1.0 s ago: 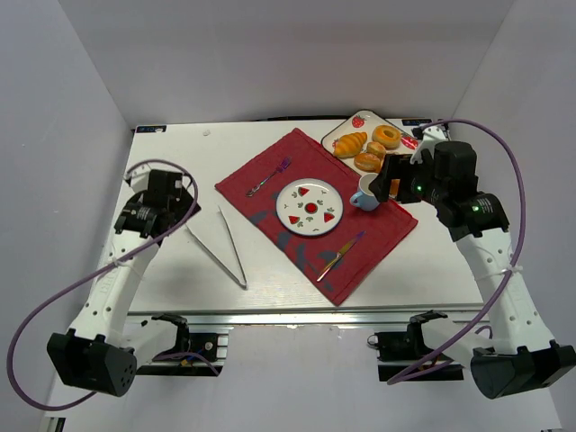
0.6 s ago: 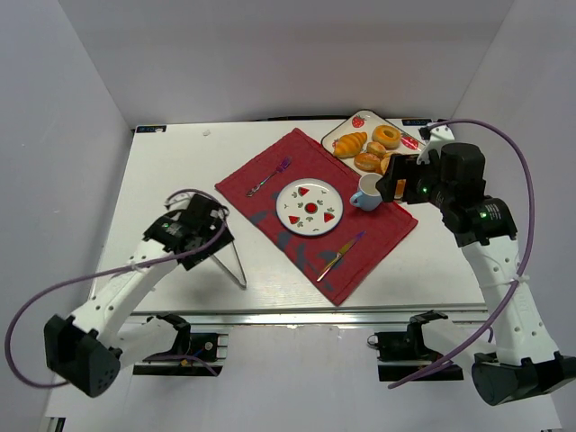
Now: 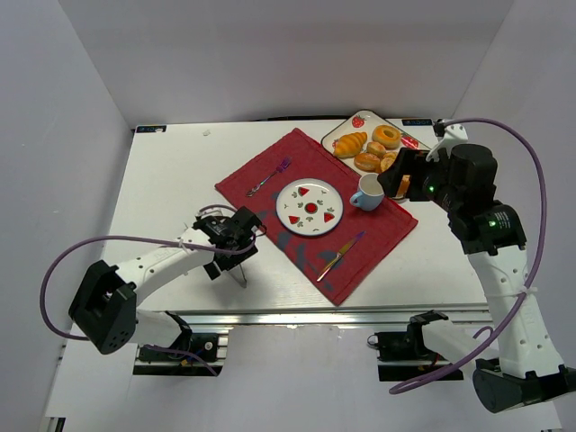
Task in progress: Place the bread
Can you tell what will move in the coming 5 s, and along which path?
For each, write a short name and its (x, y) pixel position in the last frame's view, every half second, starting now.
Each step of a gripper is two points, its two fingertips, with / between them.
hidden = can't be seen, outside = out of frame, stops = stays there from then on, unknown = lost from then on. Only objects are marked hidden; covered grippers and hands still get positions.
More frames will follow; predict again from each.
metal tongs: (222, 249) (222, 249) (219, 251) (219, 250) (221, 214) (243, 166) (294, 142) (313, 146) (316, 154) (319, 166) (319, 166)
robot's left gripper: (220, 271)/(245, 256) (213, 270)/(238, 257) (210, 264)/(233, 252) (211, 261)/(233, 251) (213, 253)/(226, 248) (237, 180)/(251, 172) (287, 148)/(302, 145) (310, 145)/(322, 148) (308, 156)/(320, 162) (308, 169)/(320, 176) (312, 170)/(317, 173)
robot's right gripper: (380, 176)/(410, 176) (375, 177)/(405, 178) (372, 176)/(401, 177) (373, 176)/(401, 177) (373, 176)/(402, 176) (373, 168)/(402, 172) (395, 135)/(426, 146) (410, 129)/(444, 139) (413, 132)/(448, 142) (408, 141)/(442, 151) (406, 143)/(440, 153)

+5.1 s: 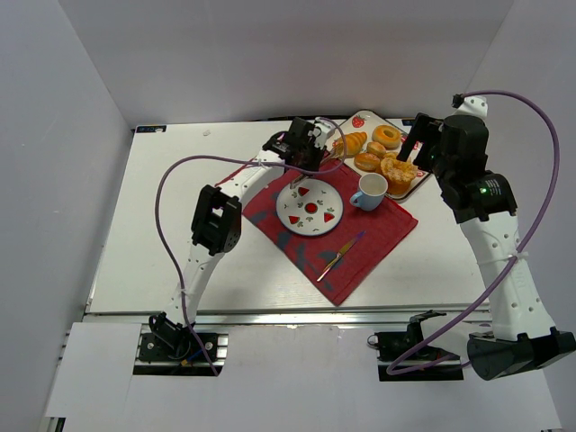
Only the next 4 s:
metal tongs: (319, 166) (316, 136) (295, 177) (272, 215) (278, 226) (277, 230) (261, 228) (233, 243) (228, 244)
croissant: (349, 144) (347, 114) (325, 153) (293, 186) (300, 197) (301, 204) stops
robot's left gripper: (313, 169)/(317, 172) (309, 139)/(315, 141) (285, 185)/(291, 187) (267, 216)/(274, 217) (272, 232)/(278, 233) (267, 238)/(281, 241) (236, 223)/(250, 221) (224, 258)/(231, 255) (219, 264)/(241, 247)
robot's right gripper: (406, 144)/(439, 153) (402, 148)/(436, 156) (400, 162)/(433, 167) (394, 168)/(425, 172) (392, 170)/(424, 175) (392, 170)/(423, 175) (387, 168)/(417, 172) (371, 163)/(400, 168) (371, 164)/(400, 168)

